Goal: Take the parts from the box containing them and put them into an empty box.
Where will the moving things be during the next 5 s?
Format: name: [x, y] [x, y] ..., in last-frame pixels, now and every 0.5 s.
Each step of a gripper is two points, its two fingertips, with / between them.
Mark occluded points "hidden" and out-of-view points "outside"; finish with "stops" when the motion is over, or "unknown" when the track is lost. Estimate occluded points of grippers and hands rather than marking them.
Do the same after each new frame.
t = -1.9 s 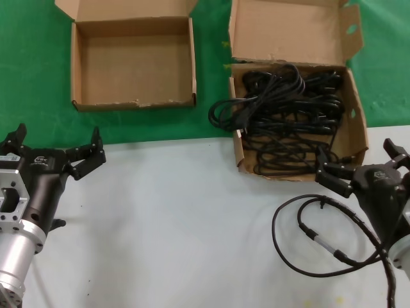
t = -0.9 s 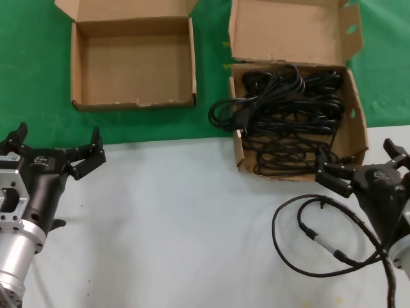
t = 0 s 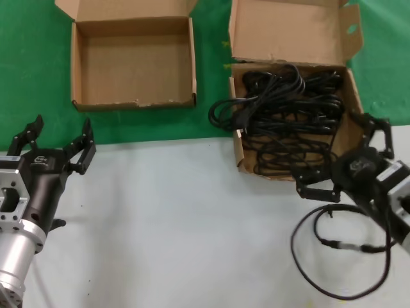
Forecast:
bundled black power cord: [258, 99] [258, 99] [258, 99] [258, 99] [249, 89] [226, 65] [202, 40] [167, 31] [132, 53] [120, 82] [118, 94]
robot's left gripper: [38, 119]/[87, 121] [53, 115]/[76, 116] [61, 115]/[68, 115] stops
robot's right gripper: [292, 158]/[351, 112] [289, 164]/[304, 95] [270, 149]/[268, 87] [262, 140]/[256, 85] [257, 124]/[254, 86] [252, 114]/[250, 100] [239, 71]/[238, 60] [165, 38]/[164, 25] [136, 51]/[135, 39] [165, 24]/outside outside

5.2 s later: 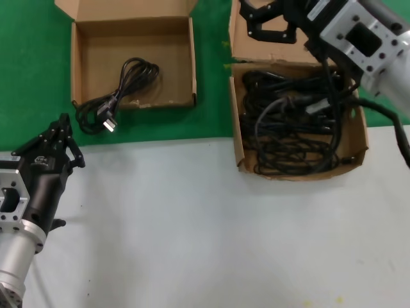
robot's left gripper: [62, 115]/[67, 115] [60, 115]/[68, 116] [48, 118]/[76, 119] [34, 122]/[84, 123] [22, 127]/[90, 129] [18, 129]/[90, 131] stops
robot's right gripper: outside [242, 15]/outside [249, 43]/outside [264, 69]/[335, 22] [286, 99]/[356, 69] [311, 133]/[378, 119] [318, 144]/[384, 133] stops

